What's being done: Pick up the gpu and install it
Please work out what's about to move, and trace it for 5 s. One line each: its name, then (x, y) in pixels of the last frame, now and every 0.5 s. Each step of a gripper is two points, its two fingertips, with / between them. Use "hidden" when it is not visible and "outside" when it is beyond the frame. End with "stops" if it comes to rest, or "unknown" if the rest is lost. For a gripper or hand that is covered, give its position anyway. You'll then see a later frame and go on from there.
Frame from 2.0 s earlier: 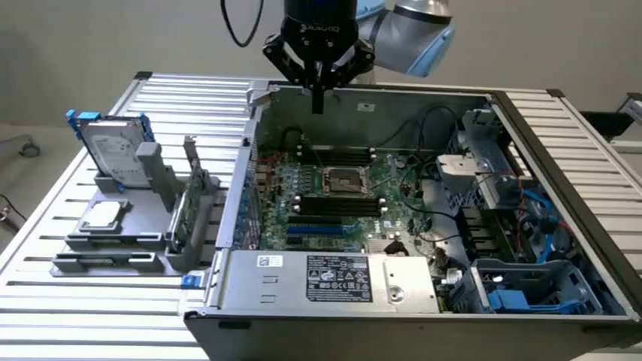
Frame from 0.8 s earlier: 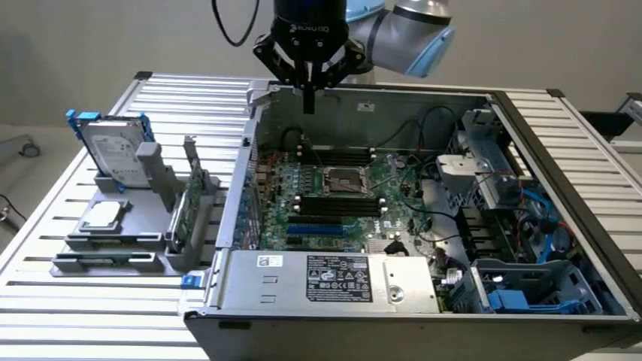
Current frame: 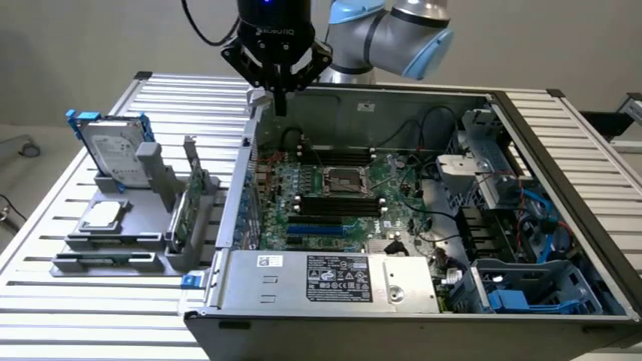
gripper: (281, 111)/(281, 111) (265, 114)/(264, 113) (248, 116)/(248, 116) (232, 119)/(232, 119) (216, 123)/(216, 123) (201, 127)/(200, 127) (189, 130)/(188, 130) (186, 132)/(185, 132) (182, 134)/(182, 134) stops

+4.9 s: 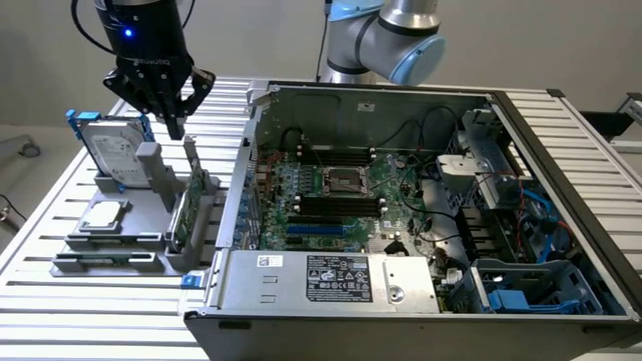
gripper: (178, 136)/(178, 136) (178, 136)/(177, 136) (178, 137)/(176, 136) (185, 137)/(169, 136) (183, 141)/(164, 140) (179, 148)/(160, 147) (178, 158)/(158, 158) (178, 167)/(159, 167) (181, 172)/(162, 172) (184, 176)/(164, 176) (185, 180)/(166, 181)

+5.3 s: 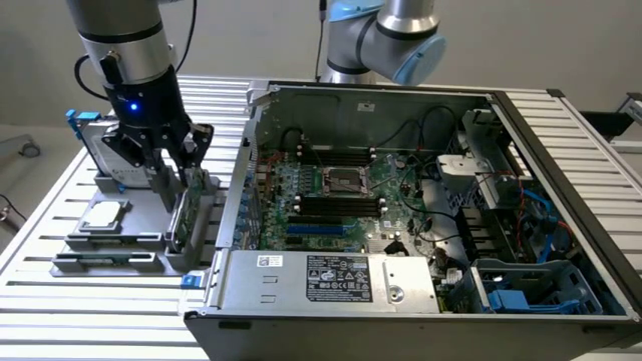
gripper: (186, 183)/(167, 183) (188, 187)/(169, 187) (189, 191)/(171, 191) (190, 195)/(172, 195) (192, 198)/(174, 199) (192, 199)/(174, 200) (192, 200)/(175, 200) (191, 200)/(176, 200) stops

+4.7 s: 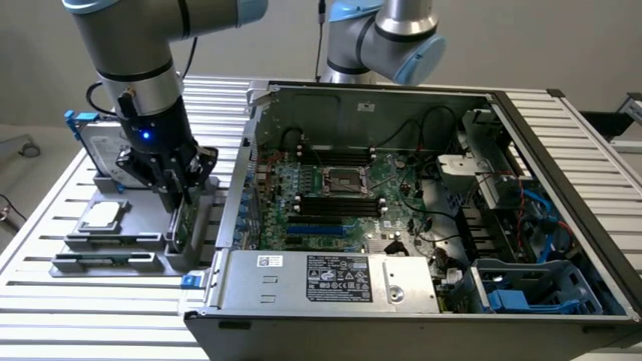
graphics card: (185, 207) (182, 202) (178, 194) (174, 183) (171, 173) (172, 163) (179, 152) (189, 140) (200, 129) (214, 122) (231, 122)
gripper: (189, 200)/(178, 200) (187, 193)/(175, 193) (183, 183)/(171, 184) (179, 173)/(167, 173) (176, 161)/(163, 162) (178, 150)/(165, 150) (185, 137)/(172, 137) (195, 123)/(181, 123) (206, 108)/(191, 108) (219, 98)/(204, 97) (234, 95)/(219, 94)

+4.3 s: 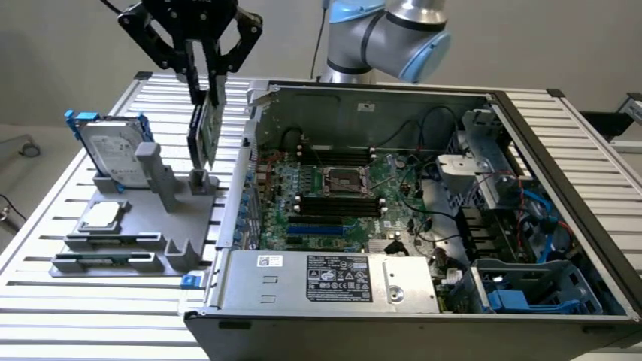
graphics card: (207, 122) (224, 122) (241, 121) (259, 121) (277, 122) (297, 129) (318, 136) (332, 141) (345, 145) (358, 149) (360, 149)
gripper: (214, 101)/(199, 100) (227, 96)/(212, 95) (245, 95)/(230, 94) (264, 96)/(249, 95) (284, 102)/(270, 101) (303, 109)/(289, 108) (322, 116)/(308, 115) (339, 122)/(326, 121) (356, 128)/(344, 127) (364, 131)/(351, 130) (364, 131)/(351, 130)

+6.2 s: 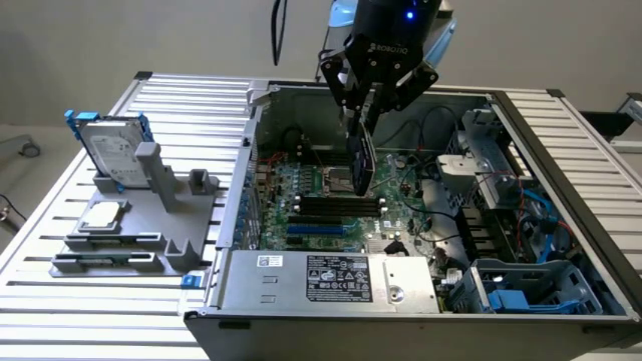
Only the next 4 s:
gripper: (364, 131)/(351, 130) (365, 131)/(352, 131) (365, 132)/(353, 133) (365, 135)/(353, 136) (364, 136)/(353, 138) (364, 137)/(354, 140) stops

